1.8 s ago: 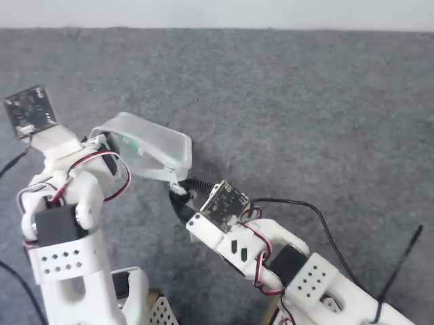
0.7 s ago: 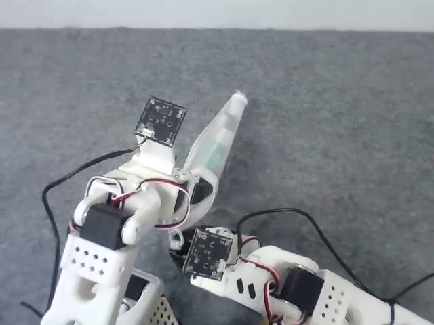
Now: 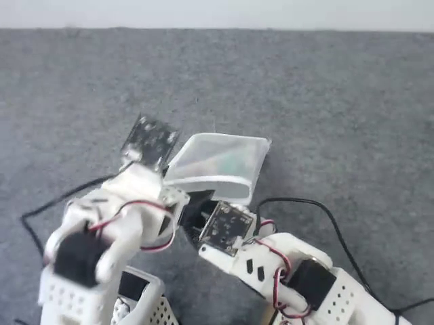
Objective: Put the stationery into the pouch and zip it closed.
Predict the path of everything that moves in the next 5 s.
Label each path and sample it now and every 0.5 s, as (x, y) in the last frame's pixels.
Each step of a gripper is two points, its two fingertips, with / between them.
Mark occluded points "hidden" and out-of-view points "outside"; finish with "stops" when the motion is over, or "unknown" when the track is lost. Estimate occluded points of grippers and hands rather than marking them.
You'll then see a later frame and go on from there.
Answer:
translucent mesh zipper pouch: (218, 167) (229, 161) (245, 159) (251, 159) (252, 159) (253, 160) (253, 163) (256, 168) (255, 179) (252, 192) (252, 181)
green and white glue stick: (229, 165) (237, 165) (251, 158) hidden hidden hidden hidden hidden (260, 165) (255, 179) (258, 177)
beige pen: (202, 169) hidden hidden hidden hidden hidden (234, 162) (237, 167) (234, 177) (230, 192) hidden
left gripper: (170, 167)/(215, 190) (164, 166)/(215, 194) (168, 170)/(215, 192) (178, 170)/(215, 186) (191, 166)/(215, 176) (204, 162)/(214, 167) (203, 168)/(209, 172) (196, 178)/(223, 201) (204, 188)/(243, 234) (212, 189)/(240, 233) (224, 195)/(231, 211)
right gripper: (183, 215)/(192, 204) (207, 194)/(219, 179) (222, 188)/(234, 174) (227, 187)/(239, 174) (225, 190)/(238, 177) (224, 192)/(237, 180) (223, 194)/(237, 181) (230, 200)/(244, 187) (228, 220)/(239, 208) (223, 236)/(235, 220) (224, 236)/(236, 221)

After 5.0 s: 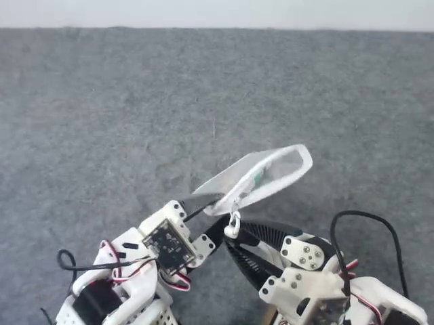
translucent mesh zipper pouch: (252, 181) (249, 172) (245, 163) (243, 158) stops
green and white glue stick: (258, 177) (253, 168) (248, 158) (245, 153) (245, 153) (244, 152) (244, 152) (244, 151) (243, 149) (242, 150) (241, 154)
left gripper: (224, 195)/(231, 211) (221, 189)/(227, 201) (217, 184)/(223, 191) (214, 180)/(220, 186) (214, 180)/(220, 186) (214, 180)/(220, 185) (214, 179)/(220, 185) (213, 179)/(220, 184) (213, 178)/(220, 183) (214, 176)/(221, 182) (217, 167)/(229, 180)
right gripper: (224, 236)/(236, 221) (243, 199)/(253, 189) (263, 162)/(271, 157) (263, 157)/(272, 148) (234, 200)/(249, 176) (222, 202)/(241, 174) (228, 187)/(241, 170) (233, 178)/(242, 168) (236, 168)/(243, 160) (235, 168)/(242, 160) (229, 179)/(236, 170)

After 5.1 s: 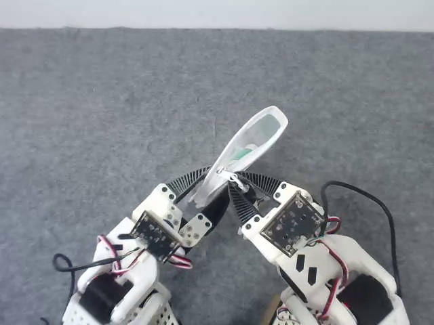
translucent mesh zipper pouch: (242, 155) (240, 152) (238, 149) (238, 148) (239, 148) (240, 146) (241, 146) (253, 143) (269, 140) (270, 143) (244, 160)
beige pen: hidden hidden hidden hidden hidden hidden hidden hidden hidden (265, 142) (241, 167)
blue pen: hidden hidden hidden hidden hidden hidden hidden hidden hidden (266, 157) (244, 180)
left gripper: (217, 166)/(231, 180) (218, 165)/(228, 175) (219, 165)/(226, 170) (220, 165)/(226, 171) (221, 165)/(227, 171) (221, 165)/(227, 171) (221, 165)/(227, 171) (220, 166)/(225, 171) (219, 168)/(223, 172) (208, 166)/(215, 168) (178, 156)/(193, 157)
right gripper: (228, 180)/(235, 171) (235, 163)/(244, 154) (242, 146)/(252, 137) (250, 134)/(261, 124) (259, 122)/(271, 111) (269, 103)/(281, 94) (284, 86)/(296, 79) (302, 79)/(314, 74) (321, 75)/(333, 72) (317, 81)/(328, 79) (266, 108)/(276, 103)

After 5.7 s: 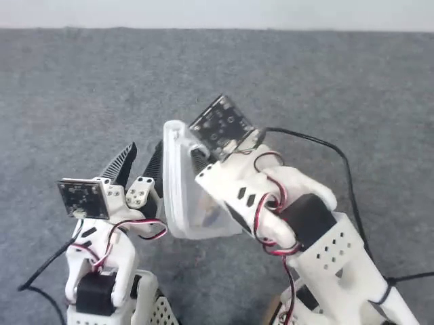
translucent mesh zipper pouch: (204, 184) (203, 181) (202, 179) (191, 176) (164, 196) (157, 207) (156, 213) stops
green and white glue stick: hidden hidden hidden hidden (171, 186) (163, 195) (155, 204) stops
beige pen: (205, 202) (205, 201) (204, 200) hidden (174, 213) (173, 215) stops
blue pen: (214, 213) (213, 211) (213, 210) hidden (180, 217) stops
left gripper: (134, 142)/(162, 139) (111, 140)/(145, 134) (118, 139)/(158, 136) (120, 136)/(161, 134) (94, 137)/(135, 131) (95, 140)/(125, 134) (112, 146)/(130, 143) (152, 164)/(167, 165) (156, 174)/(166, 175) (160, 185)/(165, 185) (159, 193)/(165, 194)
right gripper: (191, 148)/(200, 139) (188, 147)/(197, 138) (186, 146)/(195, 137) (190, 173)/(210, 153) (194, 182)/(214, 162) (220, 166)/(236, 151) (252, 155)/(264, 147) (281, 184)/(289, 180) (293, 195)/(300, 191) (303, 205)/(310, 202) (305, 214)/(312, 211)

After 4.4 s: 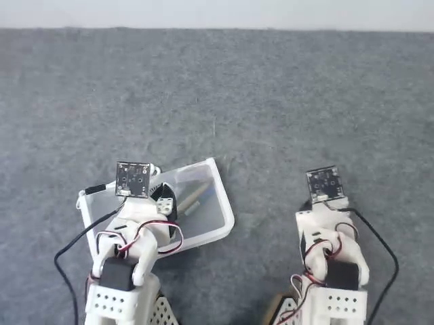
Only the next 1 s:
left gripper: (160, 183)/(165, 183) (159, 191)/(165, 192) (158, 200)/(164, 201)
right gripper: (303, 203)/(310, 200) (305, 212)/(311, 209) (306, 221)/(313, 218)

